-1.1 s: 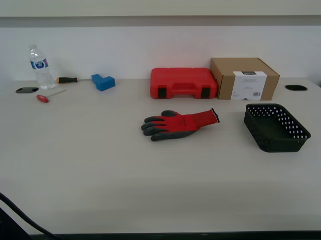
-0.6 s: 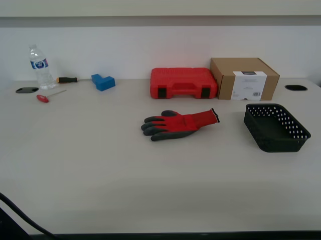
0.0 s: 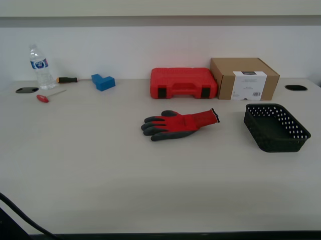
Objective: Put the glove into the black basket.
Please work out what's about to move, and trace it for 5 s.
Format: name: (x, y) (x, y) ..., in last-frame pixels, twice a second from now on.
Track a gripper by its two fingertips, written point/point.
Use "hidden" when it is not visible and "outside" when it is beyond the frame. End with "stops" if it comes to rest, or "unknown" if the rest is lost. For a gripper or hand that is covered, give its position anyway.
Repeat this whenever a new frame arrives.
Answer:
red and black work glove: (178, 125) (178, 125) (178, 125) (178, 125) (178, 125) (177, 125) (176, 125) (179, 117) (222, 87) (258, 100) (295, 114)
robot's right gripper: outside outside (231, 16)/(231, 16) (207, 101)/(207, 101) (218, 98)/(222, 98) (207, 108)/(219, 109) (201, 118)/(208, 118) (201, 97)/(201, 97) (221, 41)/(221, 41) (281, 38)/(281, 38) (288, 83)/(288, 83)

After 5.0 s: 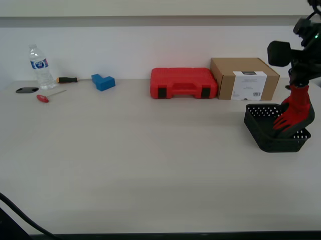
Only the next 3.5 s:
red and black work glove: (295, 114) (295, 116) (295, 119) (295, 121) stops
robot's right gripper: (288, 83)/(288, 83) (264, 111)/(264, 111) (257, 116)/(267, 119) (263, 95)/(278, 98) (254, 69)/(268, 72) (252, 60)/(266, 63) stops

